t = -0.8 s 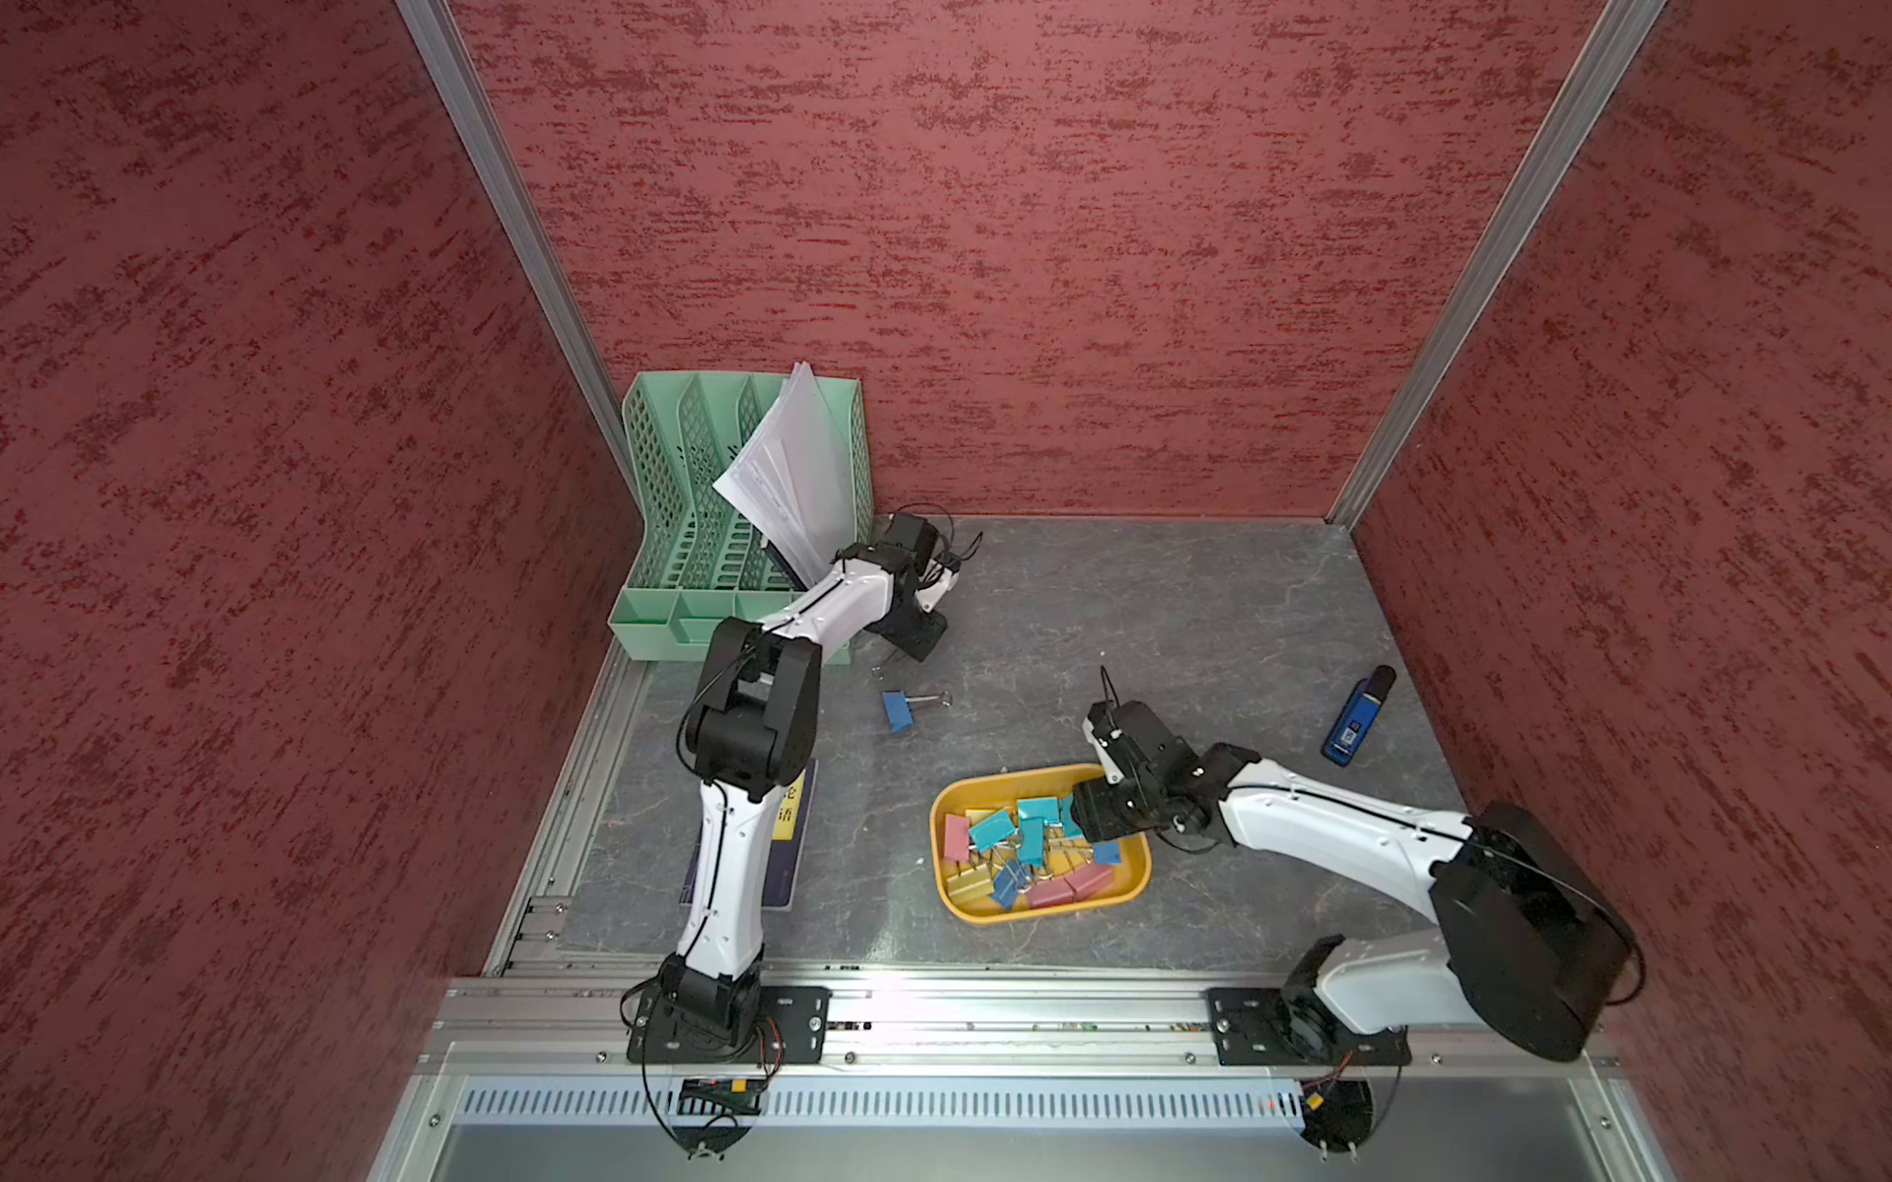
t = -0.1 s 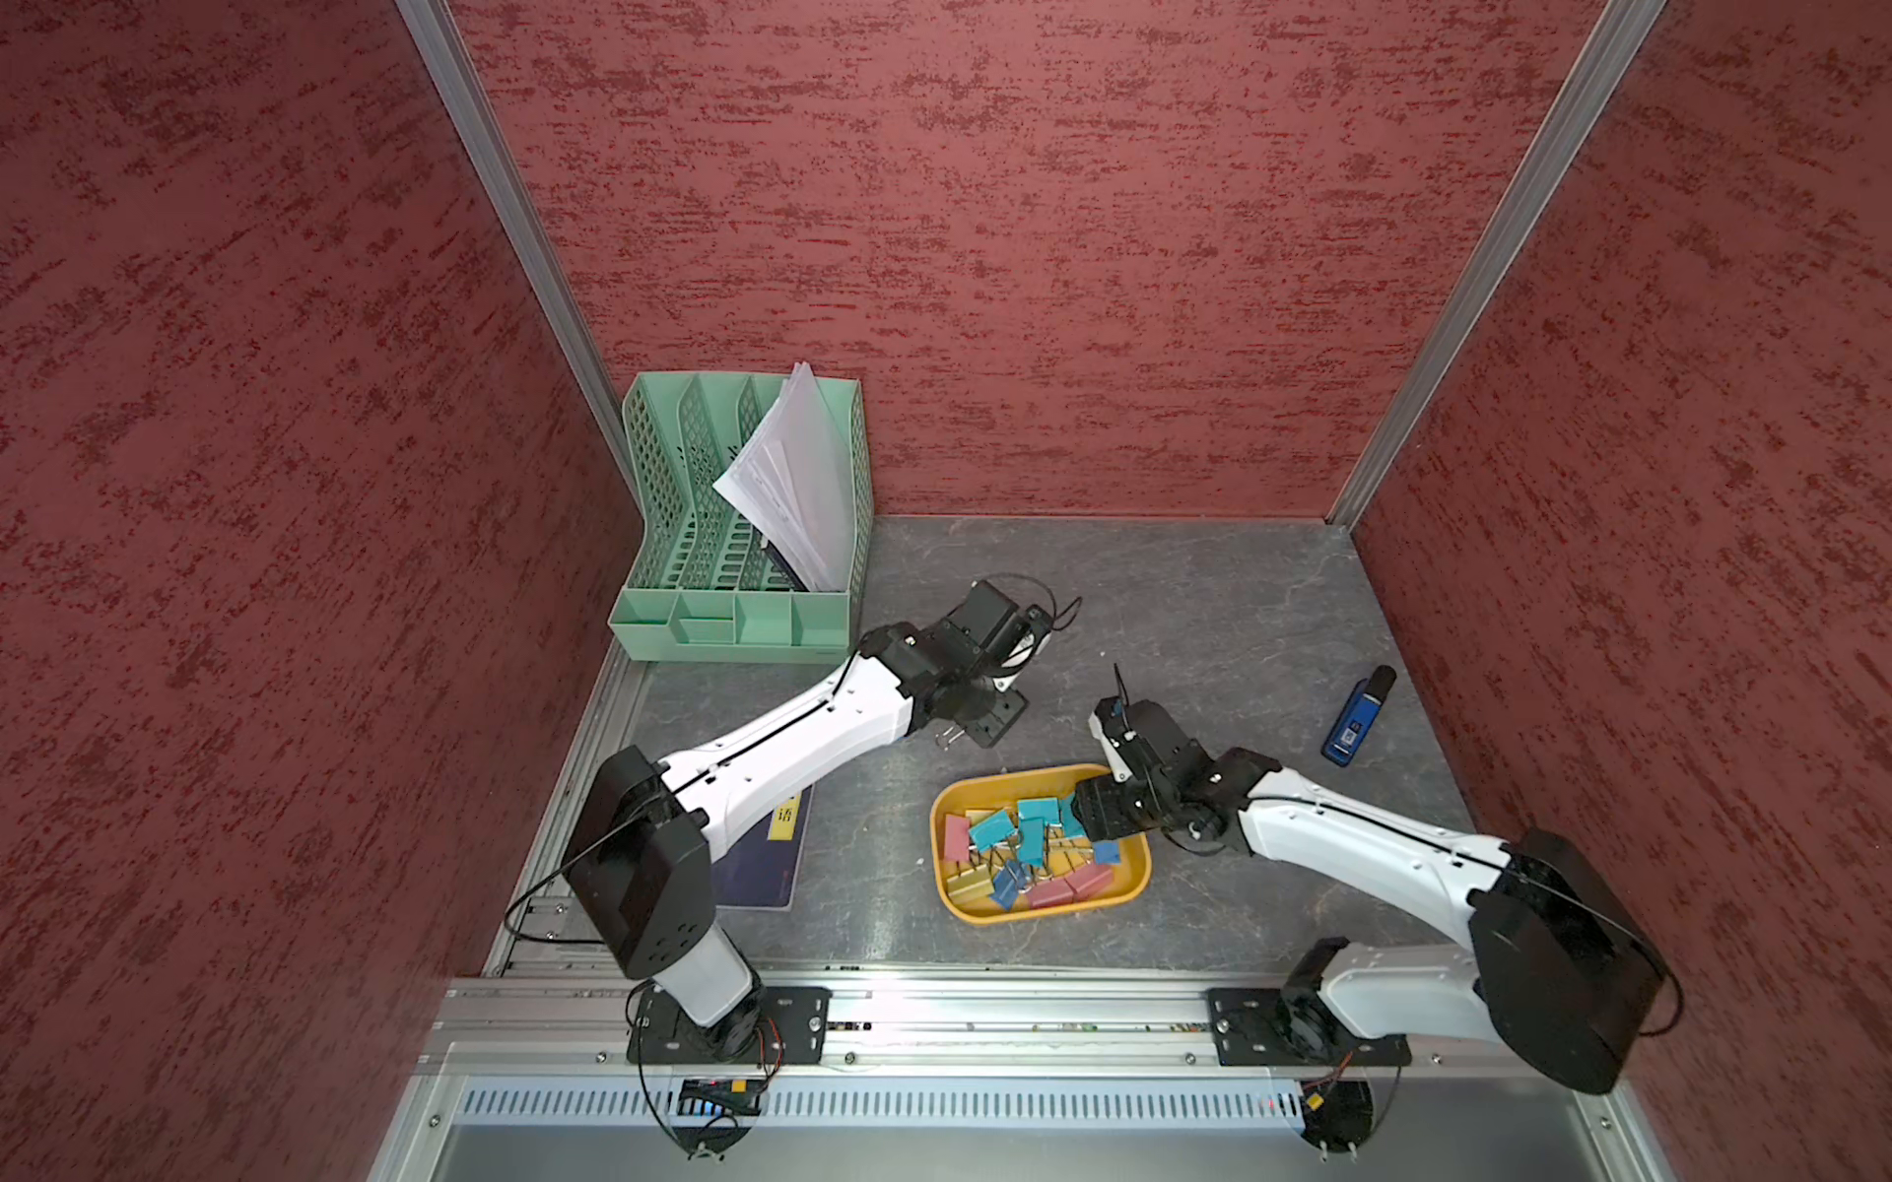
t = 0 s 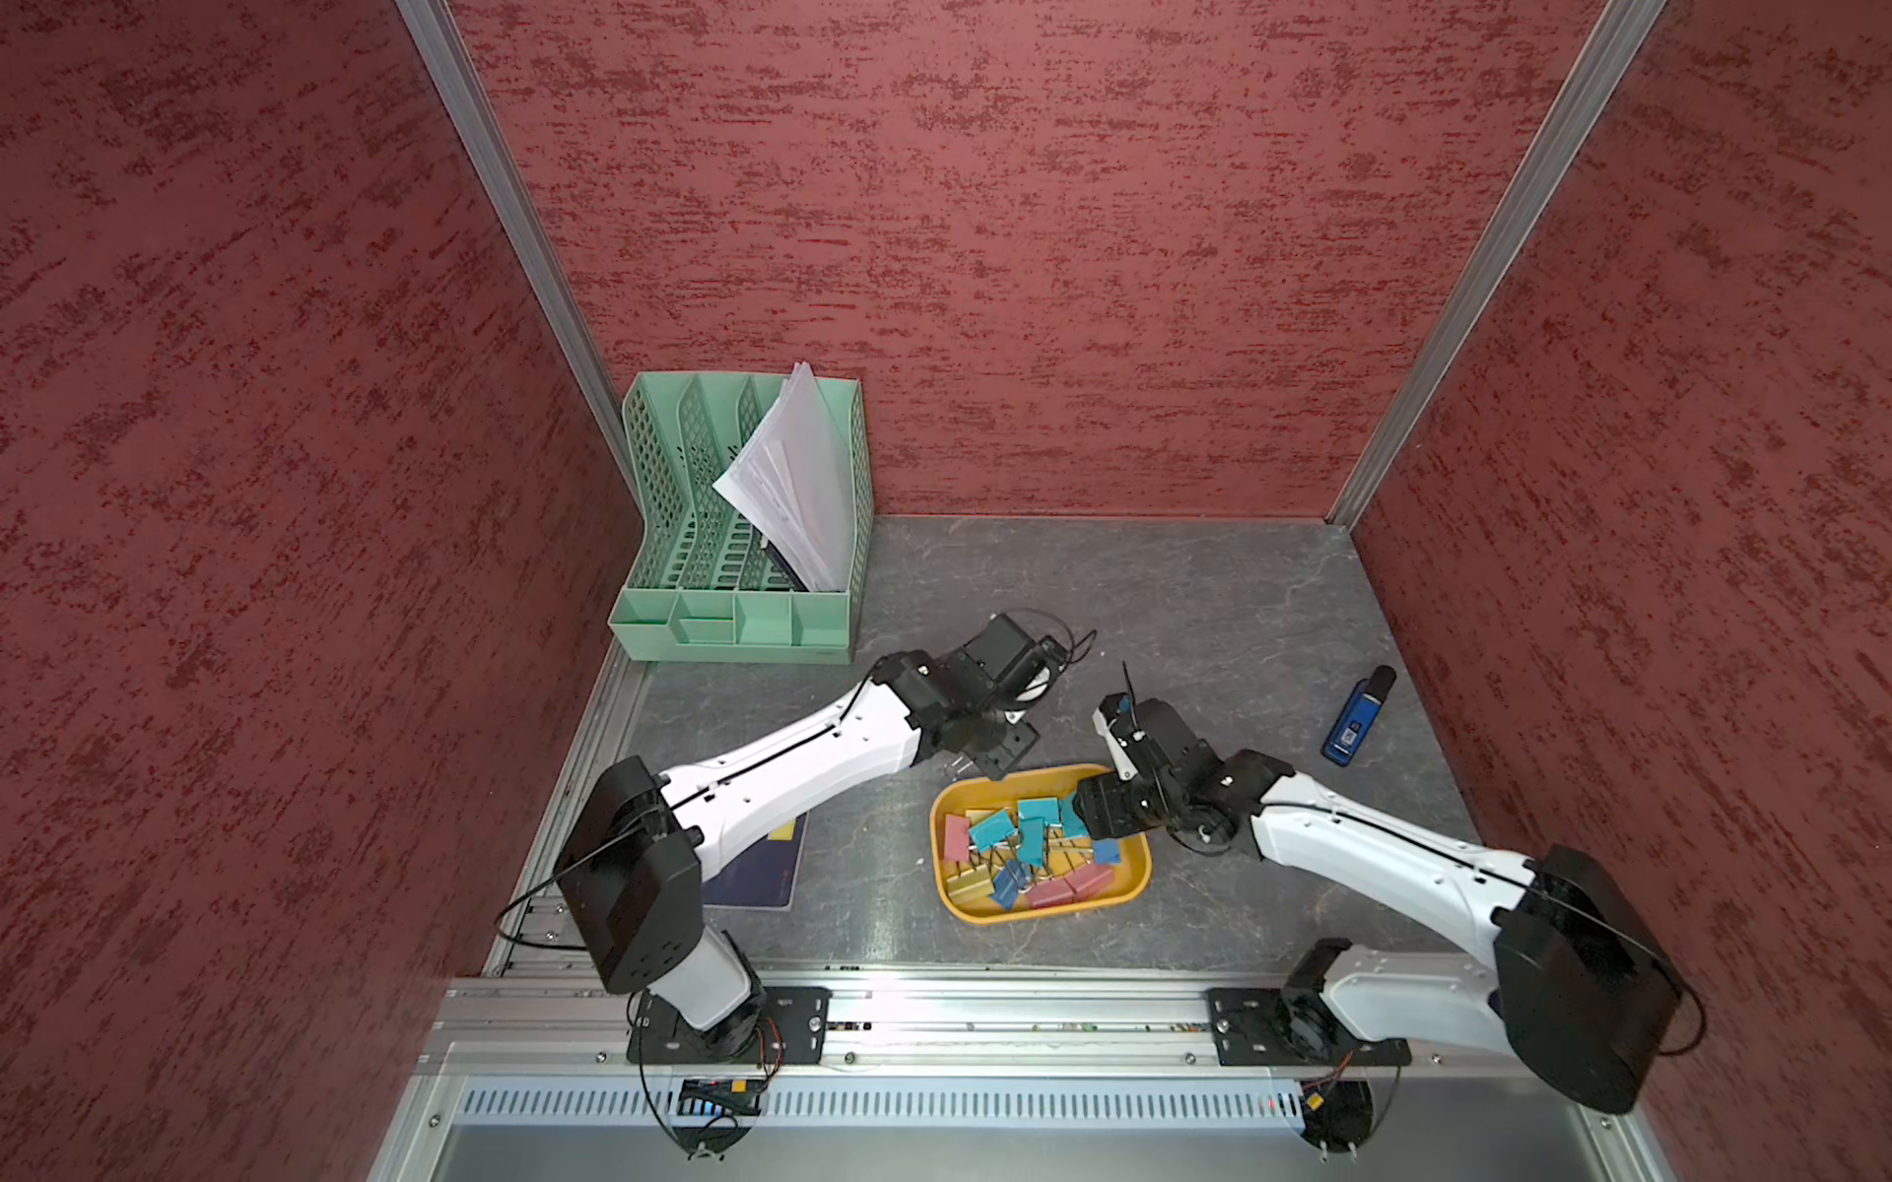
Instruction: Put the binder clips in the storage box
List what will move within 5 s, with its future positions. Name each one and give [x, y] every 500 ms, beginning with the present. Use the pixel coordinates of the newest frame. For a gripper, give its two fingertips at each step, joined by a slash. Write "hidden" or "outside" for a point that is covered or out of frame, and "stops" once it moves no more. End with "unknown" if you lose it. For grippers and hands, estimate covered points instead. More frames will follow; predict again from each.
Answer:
robot's left gripper: [989, 716]/[1019, 747] [1052, 786]/[1080, 822] [1036, 787]/[1092, 845] [911, 711]/[981, 736] [873, 730]/[940, 743] [938, 719]/[941, 719] [941, 656]/[943, 656] [934, 693]/[936, 693] [898, 776]/[901, 776] [854, 752]/[926, 749] [854, 741]/[922, 733]
robot's right gripper: [1076, 805]/[1128, 792] [1148, 772]/[1212, 773] [1138, 775]/[1200, 778] [1108, 807]/[1163, 805] [1102, 809]/[1156, 806] stops

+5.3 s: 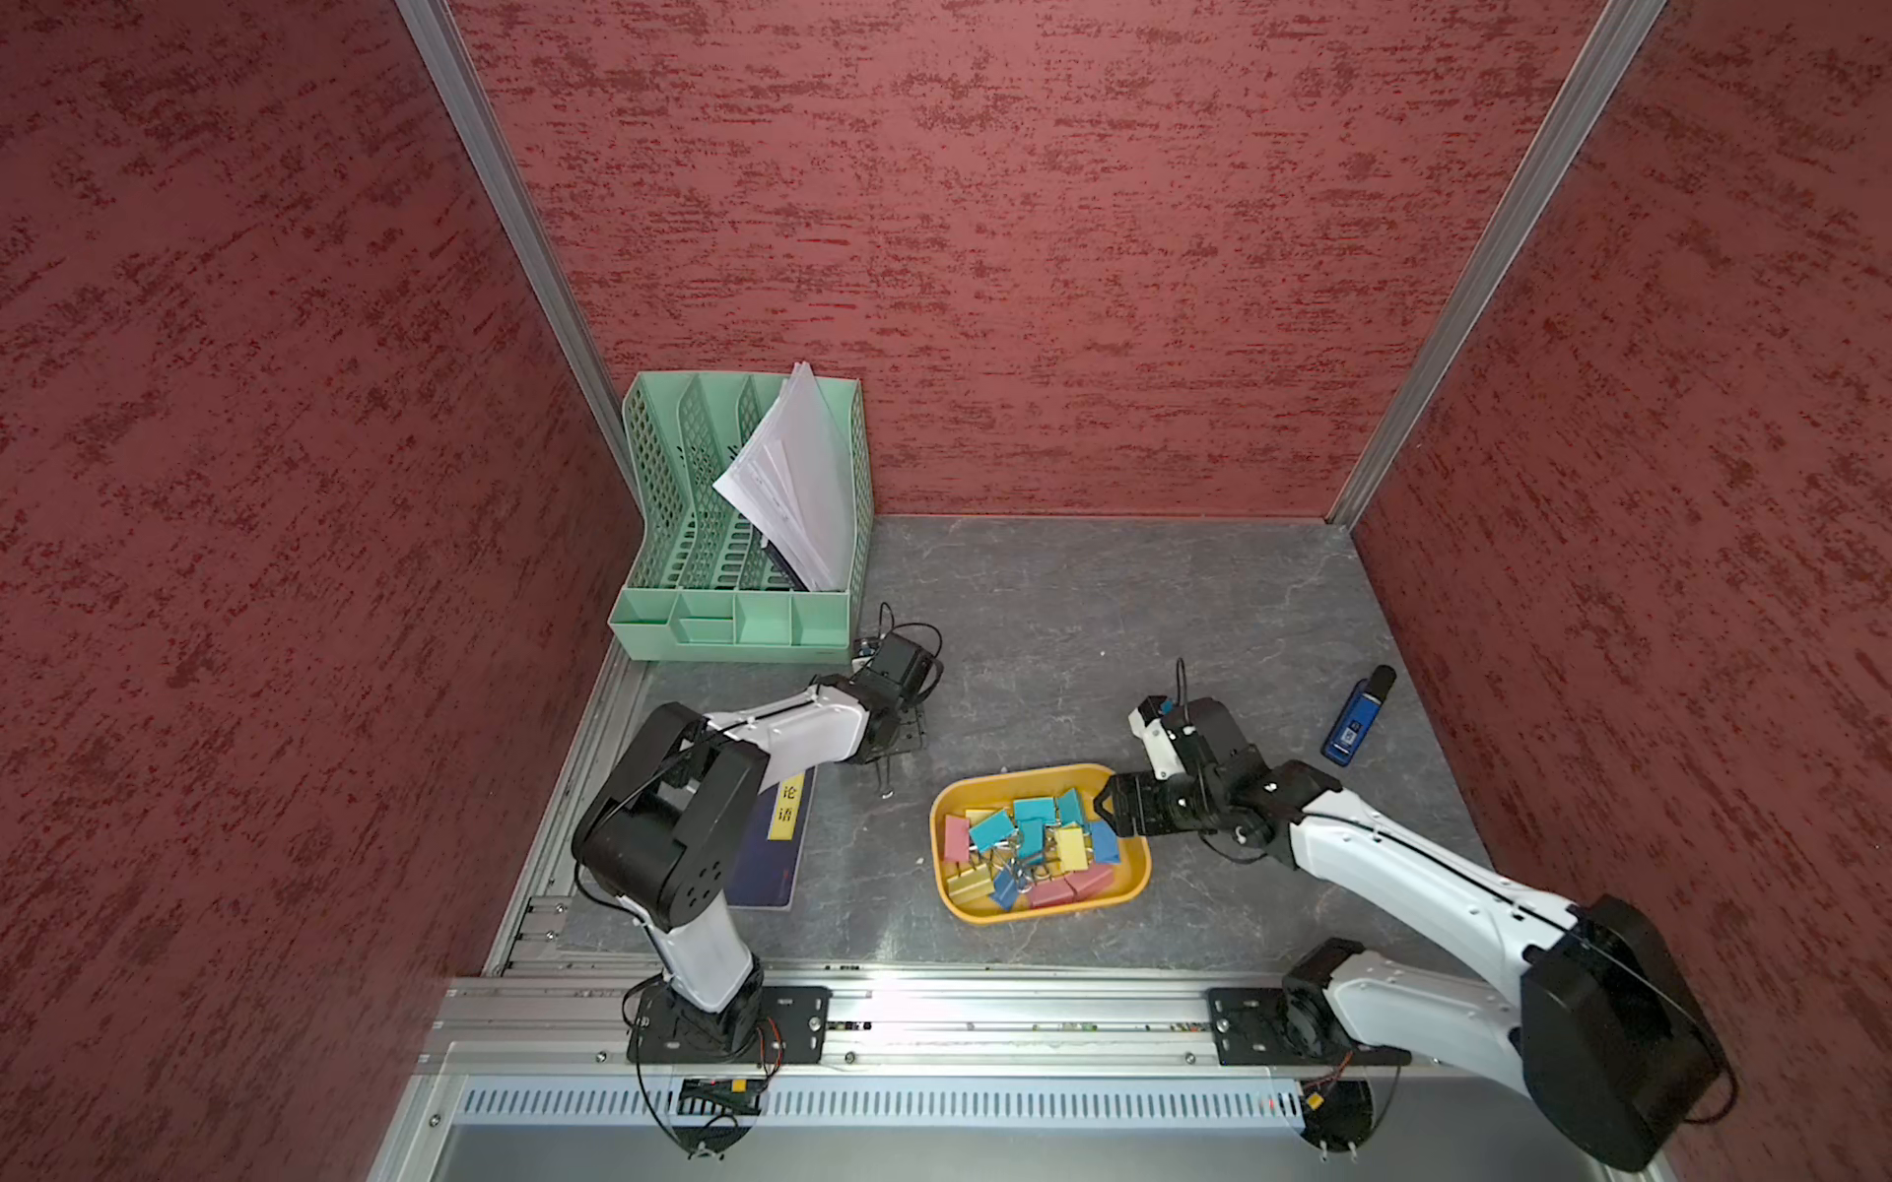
robot's left gripper: [855, 736]/[907, 728] [868, 734]/[902, 729] [979, 712]/[1015, 726] [1026, 776]/[1057, 800] [1024, 810]/[1057, 833] [999, 790]/[1063, 831] [1011, 740]/[1083, 781] [736, 635]/[817, 617] [677, 689]/[749, 661] [713, 660]/[783, 644] [718, 654]/[788, 641]
robot's right gripper: [1094, 808]/[1147, 802] [1094, 808]/[1147, 802] [1094, 804]/[1151, 797] [1104, 799]/[1164, 794] [1107, 800]/[1167, 794] [1107, 798]/[1168, 792] [1106, 790]/[1169, 783] [1184, 669]/[1260, 683] [1223, 647]/[1299, 662] stops

